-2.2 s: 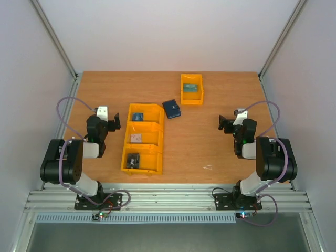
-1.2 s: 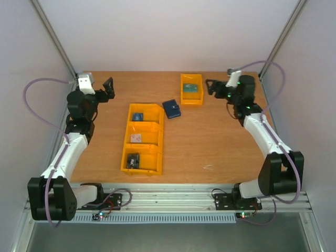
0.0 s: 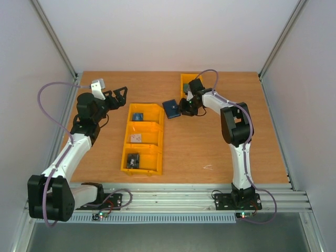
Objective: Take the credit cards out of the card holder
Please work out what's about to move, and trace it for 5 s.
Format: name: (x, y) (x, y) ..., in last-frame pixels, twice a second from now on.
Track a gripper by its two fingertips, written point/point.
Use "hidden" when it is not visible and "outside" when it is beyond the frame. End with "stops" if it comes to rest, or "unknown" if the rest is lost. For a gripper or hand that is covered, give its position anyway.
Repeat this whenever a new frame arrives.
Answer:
dark blue card holder: (172, 109) (170, 108) (175, 99) (177, 84) (168, 72) (156, 79) (154, 80) (150, 80) (148, 80) (146, 81) (150, 85)
robot's left gripper: (111, 90)/(126, 87) (112, 91)/(127, 88) (113, 90)/(129, 89) (130, 80)/(140, 89) (148, 85)/(152, 98) (150, 86)/(152, 95) (151, 86)/(151, 87) (150, 88)/(151, 89) (149, 88)/(149, 89) stops
robot's right gripper: (176, 113)/(181, 113) (176, 113)/(176, 113) (179, 102)/(179, 102) (182, 86)/(182, 86) (175, 85)/(175, 85) (169, 90)/(169, 90) (172, 87)/(175, 80) (149, 93)/(155, 82) (152, 85)/(156, 79) (151, 83)/(155, 75) (152, 82)/(152, 82)

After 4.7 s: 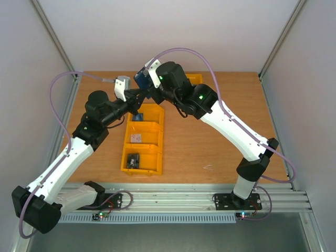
dark blue card holder: (146, 81) (153, 88) (161, 97) (164, 104) (165, 106) (165, 103) (164, 100) (159, 98) (155, 103) (154, 105) (156, 106)
robot's left gripper: (147, 89)/(148, 89) (150, 95)/(150, 95) (157, 104)/(158, 105) (160, 110)/(160, 111) (161, 113)/(161, 114) (161, 115)/(161, 116) (154, 97)/(162, 115) (144, 90)/(158, 101) (144, 93)/(152, 98) (154, 102)/(154, 102) (155, 105)/(155, 105)
robot's right gripper: (151, 83)/(154, 78) (163, 75)/(163, 75) (175, 93)/(180, 83) (176, 111)/(179, 98) (178, 113)/(179, 100) (172, 116)/(172, 106) (170, 104)/(171, 103) (165, 101)/(166, 100) (165, 105)/(166, 104) (164, 110)/(164, 107) (166, 109)/(168, 98)

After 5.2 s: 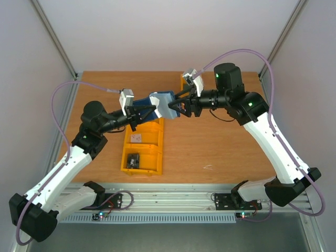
robot's left gripper: (155, 105)/(155, 105) (155, 105)/(155, 105) (156, 106)/(156, 106) (153, 101)/(158, 110) (143, 92)/(155, 101) (151, 98)/(151, 98) (154, 103)/(154, 104) (153, 102)/(153, 103) (152, 102)/(152, 103) (134, 91)/(146, 96) (152, 103)/(157, 110)
robot's right gripper: (170, 108)/(172, 97) (172, 108)/(176, 96) (167, 111)/(171, 99) (162, 106)/(162, 105) (155, 104)/(156, 103) (163, 105)/(163, 104) (170, 108)/(171, 101) (166, 111)/(169, 102) (167, 108)/(167, 107) (171, 104)/(172, 103) (171, 103)/(172, 103)

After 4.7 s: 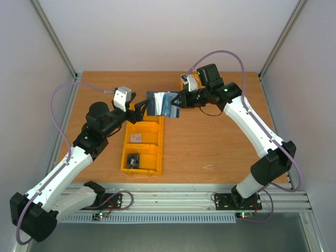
dark blue card holder: (163, 104) (160, 105) (158, 105) (157, 105) (157, 106) (161, 107) (174, 115) (182, 134) (188, 142) stops
blue credit card: (167, 106) (164, 106) (163, 107) (162, 107) (161, 108) (158, 109) (152, 102) (146, 97) (145, 91) (143, 83) (141, 80)
robot's left gripper: (136, 92)/(149, 99) (158, 108)/(162, 114) (151, 103)/(156, 107) (156, 105)/(157, 107) (156, 106)/(156, 106) (153, 107)/(153, 107) (147, 100)/(147, 100) (141, 96)/(141, 96) (140, 91)/(140, 91) (140, 81)/(140, 81) (138, 79)/(138, 79)
robot's right gripper: (172, 103)/(172, 103) (169, 104)/(170, 103) (167, 105)/(167, 104) (166, 106)/(166, 105) (167, 105)/(167, 104) (174, 105)/(174, 104) (189, 106)/(189, 106) (189, 134)/(190, 134) (196, 134)/(204, 135) (195, 84)/(203, 79) (184, 69)/(189, 66)

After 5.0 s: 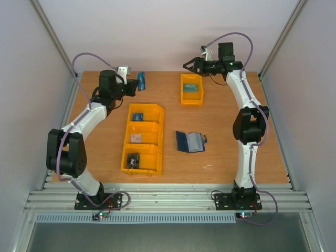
blue credit card: (141, 81) (147, 86) (138, 94) (132, 102) (133, 103) (134, 104) (138, 105) (143, 108) (141, 111) (139, 114) (138, 116)
robot's left gripper: (139, 80)/(139, 80) (143, 84)/(143, 84) (133, 93)/(133, 93) (127, 102)/(127, 102) (127, 102)/(127, 102) (128, 104)/(128, 104) (115, 104)/(126, 102) (110, 126)/(124, 120) (110, 130)/(124, 123) stops
robot's right gripper: (184, 69)/(189, 66) (173, 70)/(177, 68) (143, 99)/(145, 94) (137, 107)/(138, 101) (136, 106)/(136, 105) (137, 102)/(137, 102) (142, 96)/(142, 96) (141, 107)/(141, 107) (136, 112)/(136, 112) (136, 114)/(137, 114) (135, 112)/(143, 110)

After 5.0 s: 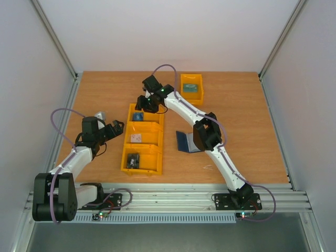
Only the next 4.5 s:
dark blue card holder: (191, 142) (191, 142) (191, 142) (191, 142) (191, 142) (191, 143) (194, 140) (196, 130) (197, 123) (195, 110)
robot's left gripper: (110, 129)/(124, 123) (110, 121)/(124, 116) (132, 108)/(147, 110) (171, 122)/(184, 128) (172, 128)/(184, 132) (182, 131)/(190, 135) (179, 128)/(191, 134) (188, 124)/(196, 131) (196, 123)/(197, 124) (193, 110)/(193, 110)
robot's right gripper: (135, 111)/(143, 110) (150, 99)/(159, 92) (193, 136)/(202, 133) (195, 137)/(200, 136) (191, 141)/(195, 140) (187, 142)/(189, 142) (191, 138)/(191, 138) (195, 128)/(195, 128) (195, 122)/(196, 122) (197, 111)/(207, 99)

